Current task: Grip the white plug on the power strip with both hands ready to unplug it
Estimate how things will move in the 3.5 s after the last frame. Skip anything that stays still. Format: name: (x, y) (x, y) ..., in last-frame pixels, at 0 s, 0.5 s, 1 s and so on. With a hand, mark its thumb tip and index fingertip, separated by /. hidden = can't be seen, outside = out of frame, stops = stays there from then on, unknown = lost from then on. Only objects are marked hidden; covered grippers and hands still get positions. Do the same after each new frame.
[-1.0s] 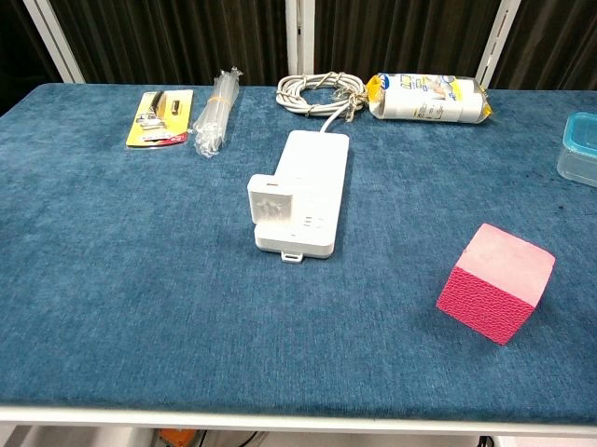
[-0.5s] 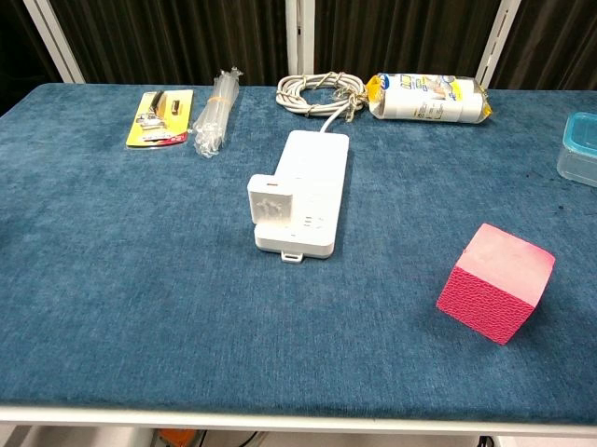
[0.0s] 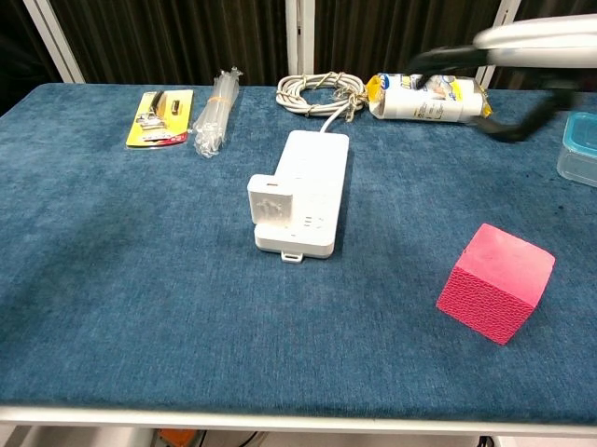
left robot hand: outside (177, 189)/(226, 113) (240, 211)/(288, 144) (263, 225)/(305, 178) (268, 221)/(300, 195) (274, 216)/(302, 190) (270, 216)/(297, 188) (270, 209)/(296, 180)
right robot hand: (474, 122)/(417, 86) (369, 152)/(318, 128) (354, 170)/(308, 150) (346, 170)/(303, 147) (344, 171)/(301, 151) (344, 173)/(302, 149) (346, 180)/(304, 160) (350, 185)/(305, 165)

